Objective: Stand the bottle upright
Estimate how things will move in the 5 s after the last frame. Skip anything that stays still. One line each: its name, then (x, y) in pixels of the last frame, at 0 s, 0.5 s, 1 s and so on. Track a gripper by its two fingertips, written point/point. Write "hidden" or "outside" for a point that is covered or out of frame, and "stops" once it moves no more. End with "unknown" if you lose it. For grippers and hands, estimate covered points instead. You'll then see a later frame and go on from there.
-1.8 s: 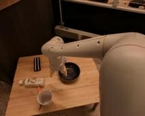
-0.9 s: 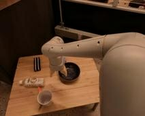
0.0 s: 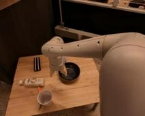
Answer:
robot's right gripper: (51, 75)/(65, 74) (51, 75)/(65, 74) (47, 75)/(60, 69) (40, 74)/(50, 64) (41, 72)/(50, 62) (32, 67)/(39, 54) (19, 69)/(23, 56) (13, 76)/(16, 63) (17, 75)/(20, 63) (17, 75)/(20, 64) (16, 78)/(18, 66)

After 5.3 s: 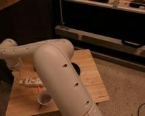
robot's right gripper: (16, 79)/(19, 67) (20, 80)/(23, 68) (20, 81)/(23, 69) (19, 81)/(23, 70) (19, 84)/(23, 72) (19, 86)/(22, 75) (19, 85)/(23, 74) (17, 87)/(21, 75) (16, 86)/(21, 75) (16, 86)/(20, 75) (18, 87)/(22, 77)

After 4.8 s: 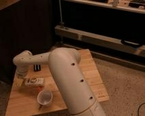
white labelled plastic bottle: (32, 82) (32, 82) (33, 82) (34, 80) (37, 77) (40, 77) (40, 77) (40, 76) stops
robot's right gripper: (17, 87)/(21, 76) (19, 88)/(22, 79) (19, 84)/(20, 83) (20, 81)/(20, 79) (22, 76)/(23, 74) (26, 75)/(27, 73) (28, 73)/(29, 71) (27, 72)/(27, 70) (26, 72)/(26, 70) (25, 74)/(26, 69) (25, 75)/(27, 69)

